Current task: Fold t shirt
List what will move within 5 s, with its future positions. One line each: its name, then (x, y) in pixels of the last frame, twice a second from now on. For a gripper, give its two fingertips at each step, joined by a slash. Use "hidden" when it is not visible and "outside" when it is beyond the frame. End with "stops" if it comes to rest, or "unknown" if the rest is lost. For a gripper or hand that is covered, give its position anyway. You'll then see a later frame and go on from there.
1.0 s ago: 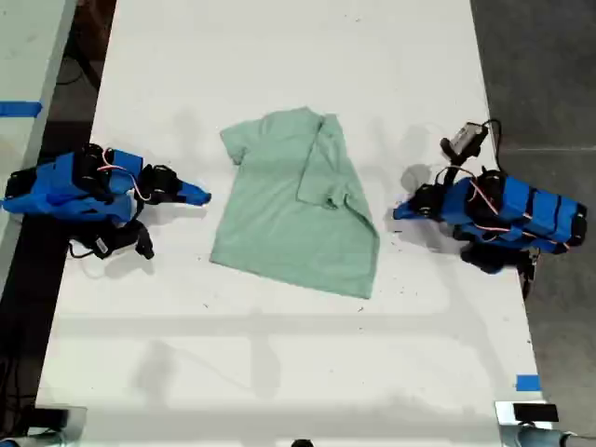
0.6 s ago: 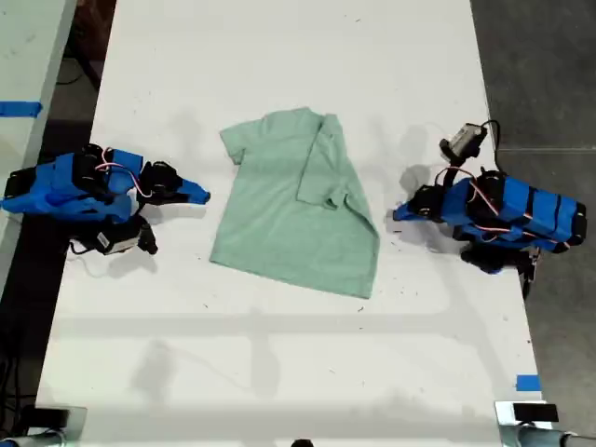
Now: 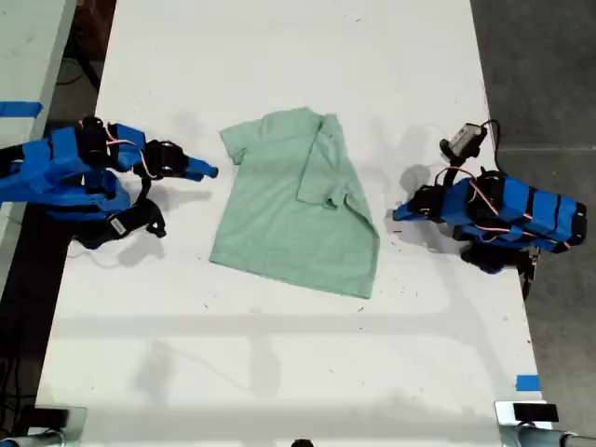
robot's left gripper: (208, 177)/(216, 175) (224, 135)/(241, 135) (230, 129)/(231, 129) (285, 168)/(290, 169) (238, 121)/(238, 121) (211, 201)/(211, 201) stops

